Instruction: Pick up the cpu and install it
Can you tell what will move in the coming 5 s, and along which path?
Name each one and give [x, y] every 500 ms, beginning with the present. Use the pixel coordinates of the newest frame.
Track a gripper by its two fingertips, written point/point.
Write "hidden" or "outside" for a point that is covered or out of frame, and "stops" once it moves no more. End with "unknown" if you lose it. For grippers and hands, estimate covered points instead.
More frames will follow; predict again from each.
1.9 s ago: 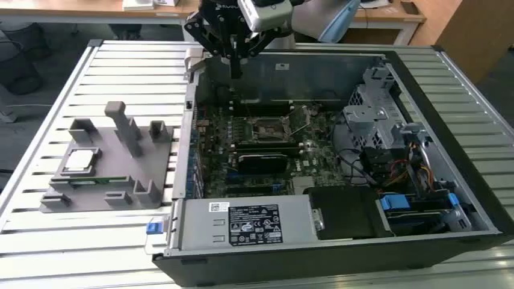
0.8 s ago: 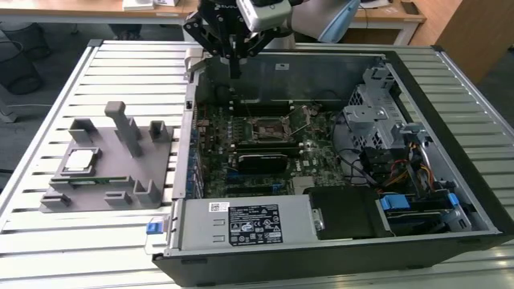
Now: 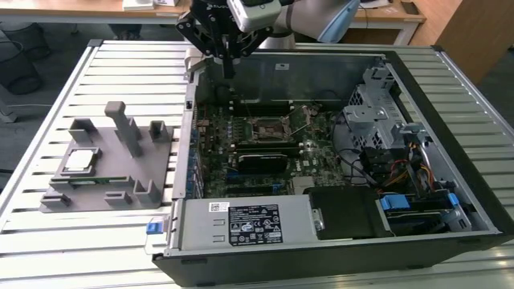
gripper: [231, 79]/[230, 79] [228, 79]/[227, 79] [225, 79]/[224, 79] [222, 79]/[221, 79] [219, 79]/[219, 79] [217, 79]/[217, 79] [215, 79]/[215, 79] [213, 80]/[212, 80] [211, 80]/[210, 80] [208, 80]/[208, 80] [206, 80]/[206, 80]

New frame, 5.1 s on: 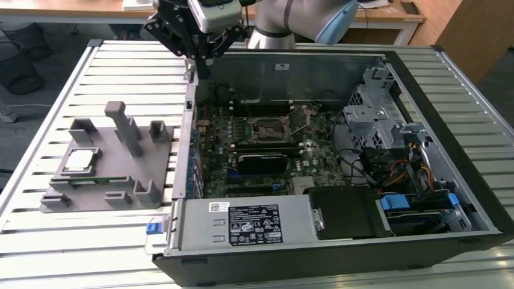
gripper: [206, 80]/[206, 80] [204, 80]/[203, 80] [200, 80]/[200, 80] [197, 80]/[197, 80] [192, 80]/[192, 80] [187, 80]/[187, 80] [181, 80]/[181, 80] [174, 80]/[174, 80] [164, 81]/[164, 81] [150, 81]/[150, 81] [137, 81]/[137, 81]

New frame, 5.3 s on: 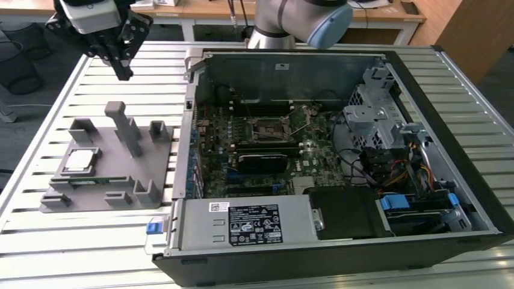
gripper: [129, 81]/[129, 81] [119, 82]/[118, 82] [110, 85]/[110, 85] [98, 87]/[98, 87] [83, 87]/[82, 87] [67, 88]/[67, 88] [54, 88]/[54, 88] [45, 87]/[45, 87] [37, 86]/[37, 86] [35, 88]/[35, 88] [38, 92]/[38, 92]

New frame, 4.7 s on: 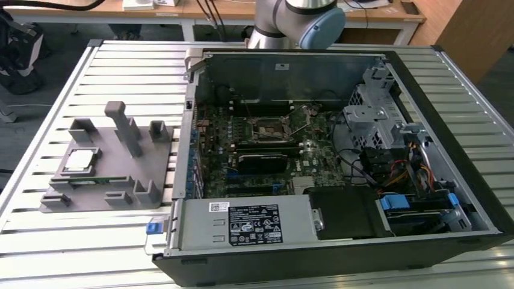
gripper: [36, 89]/[36, 89] [39, 94]/[39, 94] [41, 99]/[41, 99] [42, 106]/[41, 106] [51, 111]/[36, 111] [58, 116]/[32, 116] [64, 119]/[28, 119] [66, 122]/[29, 121] [69, 126]/[33, 125] [72, 128]/[35, 129] [74, 131]/[38, 133]

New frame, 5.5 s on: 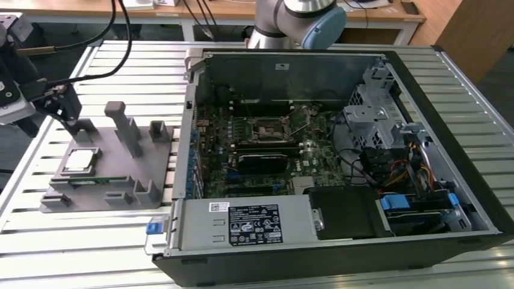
gripper: [77, 135]/[41, 136] [79, 138]/[43, 140] [82, 141]/[45, 142] [85, 143]/[47, 145] [87, 146]/[49, 148] [88, 148]/[51, 150] [90, 150]/[53, 152] [91, 152]/[55, 154] [93, 154]/[57, 156] [94, 157]/[59, 159] [96, 159]/[61, 160]

